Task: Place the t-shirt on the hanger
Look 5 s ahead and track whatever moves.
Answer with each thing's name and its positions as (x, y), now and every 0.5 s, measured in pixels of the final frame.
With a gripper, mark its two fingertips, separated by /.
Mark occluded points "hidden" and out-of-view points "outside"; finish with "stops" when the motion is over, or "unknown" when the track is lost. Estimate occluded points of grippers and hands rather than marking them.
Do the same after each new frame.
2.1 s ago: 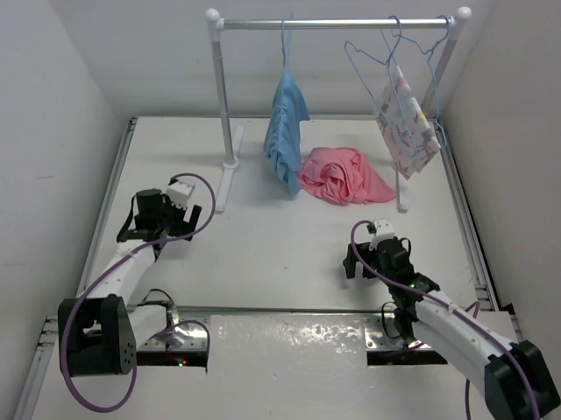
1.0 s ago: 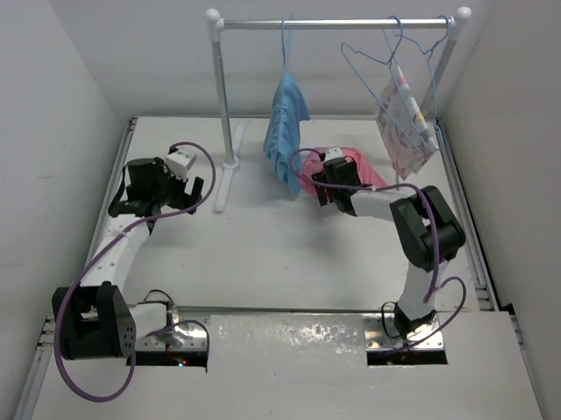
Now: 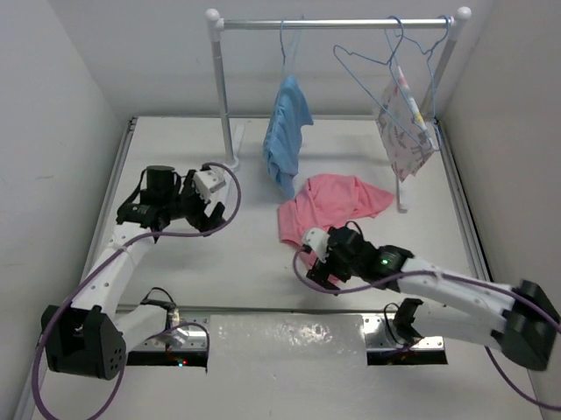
pink t-shirt: (328, 215) (331, 217) (332, 217) (316, 200) (301, 184) (295, 217) (289, 251) (283, 246) (269, 231) stops
robot's left gripper: (211, 200)/(227, 222) (267, 226)/(274, 255) (281, 224)/(287, 242) (286, 222)/(287, 224) (233, 125)/(235, 128) (263, 199)/(264, 201) (285, 235)/(287, 242) (274, 244)/(275, 246) (267, 220)/(270, 235) (280, 235)/(283, 246) (281, 227)/(284, 235)
robot's right gripper: (321, 280)/(335, 251) (337, 246)/(350, 240) (326, 264)/(341, 260) (340, 261)/(341, 261) (349, 169)/(350, 169) (328, 207)/(329, 206) (357, 229)/(358, 229) (354, 233)/(355, 233) (325, 243)/(326, 243) (326, 239)/(327, 239) (330, 245)/(331, 244)

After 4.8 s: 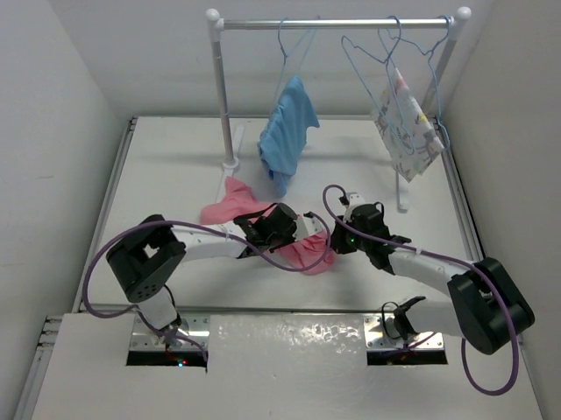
robot's right gripper: (327, 242)/(328, 242) (331, 245)/(332, 245) (331, 244)/(332, 244) (338, 233)/(339, 232) (328, 180)/(349, 165) (375, 80)/(402, 74) (370, 105)/(390, 101) (370, 101)/(390, 92) (382, 80)/(405, 71) (385, 101)/(387, 100) (397, 83)/(398, 83)

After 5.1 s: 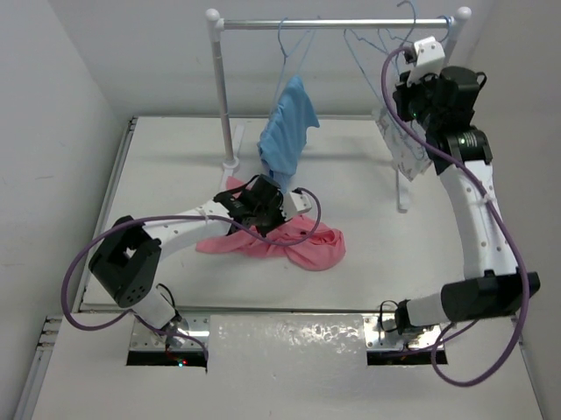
pink t-shirt: (275, 234) (274, 234) (271, 234) (271, 234) (271, 234) (271, 234) (271, 234) (269, 235) (264, 242) stops
blue wire hanger: (391, 79) (362, 196) (353, 228) (338, 238) (339, 226) (334, 225) (321, 238) (310, 242) (302, 245) (296, 247) (295, 249)
robot's left gripper: (276, 225)/(277, 227) (278, 217)/(278, 219) (268, 208)/(269, 210) (273, 207)/(273, 208) (271, 207)/(272, 208) (271, 208)/(272, 210) (269, 204)/(270, 205) (275, 216)/(275, 218) (291, 236)/(291, 239) (268, 222)/(269, 246) (262, 214)/(263, 244)
robot's right gripper: (396, 94)/(397, 94) (363, 208)/(363, 208) (355, 243)/(356, 242) (343, 251)/(344, 250) (347, 237)/(348, 237) (343, 236)/(344, 235) (330, 248)/(330, 247) (317, 249)/(318, 249) (307, 258)/(307, 257) stops

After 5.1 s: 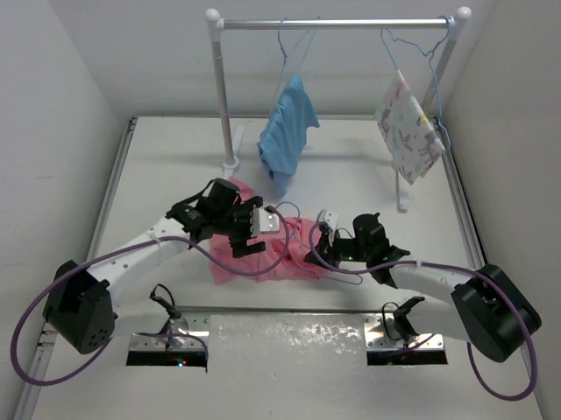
pink t-shirt: (266, 244) (266, 243) (268, 241) (267, 238) (267, 238) (268, 238) (272, 235) (272, 234) (272, 235) (274, 233) (277, 238)
blue wire hanger: (295, 249) (295, 246) (287, 221) (275, 199) (275, 199) (276, 199) (283, 200) (285, 213) (290, 220) (292, 224) (296, 222)
robot's left gripper: (259, 221)/(260, 250) (264, 236)/(264, 239) (264, 217)/(264, 219) (264, 209)/(265, 211) (264, 210)/(265, 211) (263, 208)/(264, 210) (257, 214)/(258, 216) (256, 221)/(256, 223) (269, 224)/(270, 226) (273, 221)/(273, 224) (264, 219)/(264, 223)
robot's right gripper: (303, 259)/(304, 258) (301, 255)/(301, 254) (298, 221)/(320, 203) (329, 214)/(341, 212) (309, 226)/(322, 226) (301, 223)/(314, 223) (343, 222)/(343, 222) (357, 214)/(358, 214) (321, 215)/(339, 202) (308, 228)/(316, 209) (310, 227)/(310, 226)

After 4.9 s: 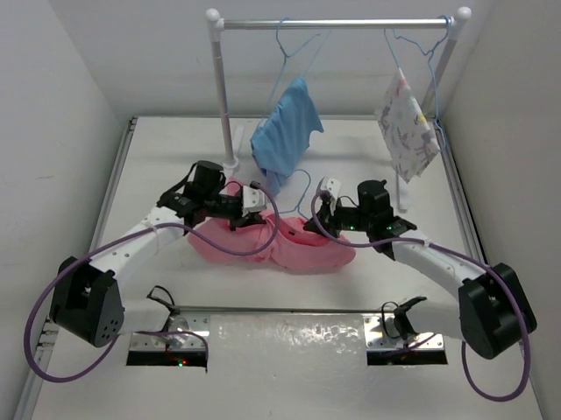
pink t-shirt: (272, 237) (293, 241) (308, 243) (353, 208) (374, 155) (373, 142) (372, 141) (373, 138) stops
blue wire hanger: (289, 222) (315, 221) (329, 220) (377, 160) (402, 94) (392, 82) (385, 86) (382, 89) stops
robot's left gripper: (266, 219)/(266, 221) (247, 208)/(248, 215) (247, 203)/(249, 217) (240, 193)/(247, 213) (235, 192)/(243, 213) (234, 196)/(243, 216) (234, 198)/(242, 218) (230, 191)/(241, 209) (224, 186)/(238, 204) (213, 204)/(228, 219) (212, 214)/(227, 229)
robot's right gripper: (304, 225)/(305, 225) (328, 224)/(328, 223) (341, 222)/(341, 221) (387, 172)/(388, 171) (400, 84)/(401, 84) (393, 74)/(394, 73) (381, 99)/(407, 91) (372, 141)/(413, 127) (327, 219)/(350, 203) (342, 262)/(369, 258) (367, 244)/(399, 247)

